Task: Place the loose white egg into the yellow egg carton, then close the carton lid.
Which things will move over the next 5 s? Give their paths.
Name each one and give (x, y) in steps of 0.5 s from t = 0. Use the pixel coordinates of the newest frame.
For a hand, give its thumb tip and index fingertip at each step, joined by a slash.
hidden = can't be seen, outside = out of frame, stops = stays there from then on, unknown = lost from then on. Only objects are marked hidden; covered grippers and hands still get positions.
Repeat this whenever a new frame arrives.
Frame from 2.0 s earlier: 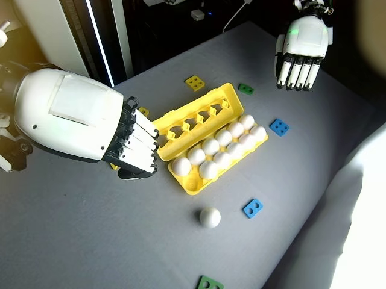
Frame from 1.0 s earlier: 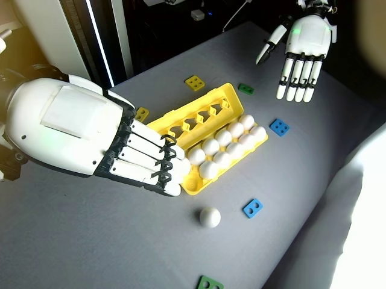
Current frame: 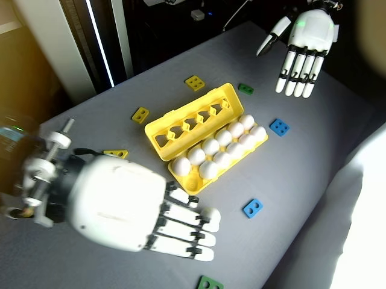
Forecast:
left robot hand: (154, 180) (170, 199) (186, 213) (192, 217) (196, 215) (200, 213) (204, 211) (202, 213) (201, 211) stops
right robot hand: (257, 55)/(278, 92) (256, 49)/(274, 88) (251, 43)/(262, 82) (244, 36)/(249, 78) (240, 38)/(240, 77) stops

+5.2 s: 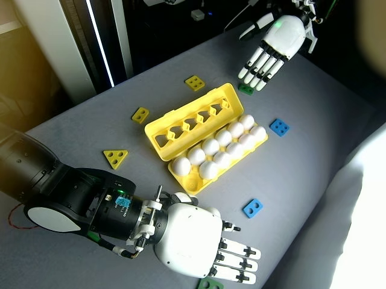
white egg: (210, 217) (210, 217) (210, 217) (209, 217) (208, 213) (207, 202) (206, 191) (205, 185) (203, 179) (197, 178) (194, 179)
left robot hand: (201, 210) (201, 210) (201, 211) (201, 213) (200, 209) (198, 199) (196, 188) (195, 182) (193, 176) (188, 174) (185, 176)

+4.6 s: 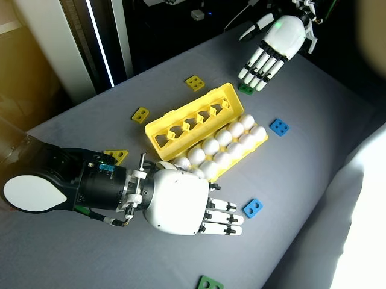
left robot hand: (186, 175) (185, 176) (184, 176) (184, 176) (190, 154) (192, 144) (174, 132) (149, 116) (129, 104) (123, 99) (123, 97)
right robot hand: (239, 40)/(239, 78) (239, 40)/(240, 78) (239, 40)/(240, 78) (239, 39)/(239, 78) (239, 39)/(240, 78) (240, 42)/(237, 77) (238, 45)/(233, 77) (236, 48)/(228, 78) (233, 50)/(225, 78) (230, 46)/(226, 79) (230, 51)/(224, 81)

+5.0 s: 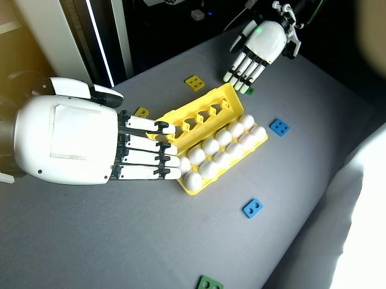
yellow egg carton: (206, 138) (206, 138) (206, 138) (206, 138) (207, 138) (209, 138) (218, 148) stops
left robot hand: (123, 98) (123, 96) (123, 95) (122, 93) (118, 89) (113, 84) (110, 87) (110, 83) (111, 82) (109, 80) (108, 79)
right robot hand: (230, 51)/(224, 81) (228, 54)/(222, 83) (226, 56)/(220, 85) (224, 59)/(217, 86) (220, 60)/(214, 88) (218, 62)/(211, 90) (225, 65)/(221, 95) (233, 66)/(231, 97) (240, 56)/(239, 86) (244, 44)/(241, 73) (246, 35)/(242, 63)

